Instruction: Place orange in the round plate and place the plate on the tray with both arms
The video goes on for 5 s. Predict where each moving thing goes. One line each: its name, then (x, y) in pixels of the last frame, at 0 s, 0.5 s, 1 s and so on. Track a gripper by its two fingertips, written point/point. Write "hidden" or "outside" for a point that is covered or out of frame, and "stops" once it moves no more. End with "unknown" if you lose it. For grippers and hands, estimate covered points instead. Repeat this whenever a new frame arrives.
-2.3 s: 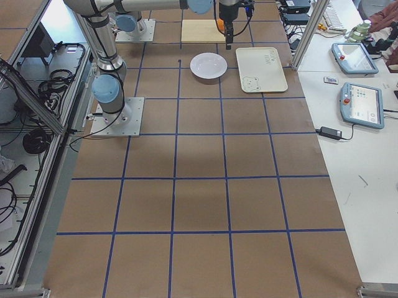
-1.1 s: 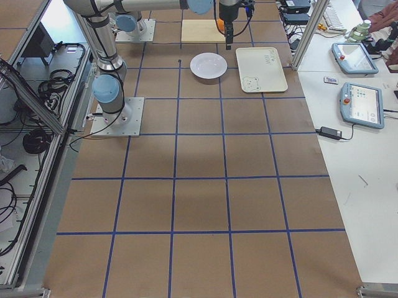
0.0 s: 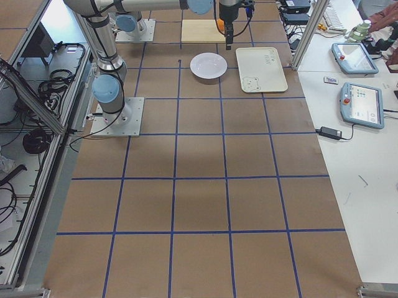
orange: (222, 24) (222, 24) (222, 24) (222, 24) (223, 23) (221, 32) (219, 41) (217, 49) (215, 55) (212, 62) (211, 61)
left gripper: outside outside outside (222, 27)/(222, 22) (222, 26)/(222, 21) (220, 35)/(221, 29) (219, 43)/(219, 38) (218, 47)/(218, 41) (220, 44)/(219, 38) (221, 40)/(219, 35) outside

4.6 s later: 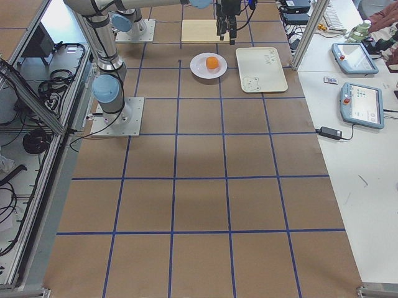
orange: (212, 63) (211, 61) (210, 60) hidden hidden hidden hidden hidden hidden (216, 60) (228, 57)
white round plate: (208, 65) (208, 65) (208, 65) (208, 65) (208, 65) (208, 65) (208, 65) (209, 65) (211, 65) (213, 65) (224, 63)
right gripper: (232, 45)/(231, 39) (228, 55)/(228, 50) (223, 66)/(224, 61) (217, 76)/(218, 70) (213, 81)/(214, 75) (209, 82)/(211, 75) (208, 80)/(209, 75) (207, 79)/(208, 75) (207, 79)/(208, 75) (207, 78)/(208, 75) (217, 76)/(219, 73)

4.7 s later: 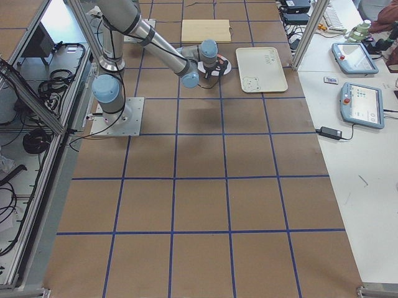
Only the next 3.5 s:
orange: (216, 60) (236, 56) (256, 51) hidden hidden hidden hidden (262, 60)
white round plate: (213, 65) (232, 61) (251, 58) (258, 59) (260, 62) (262, 65) stops
right gripper: (207, 78)/(208, 75) (225, 74)/(226, 71) (243, 70)/(244, 68) (250, 73)/(252, 69) (254, 79)/(255, 73) (257, 84)/(258, 77) (247, 75)/(248, 68) (234, 63)/(234, 57)

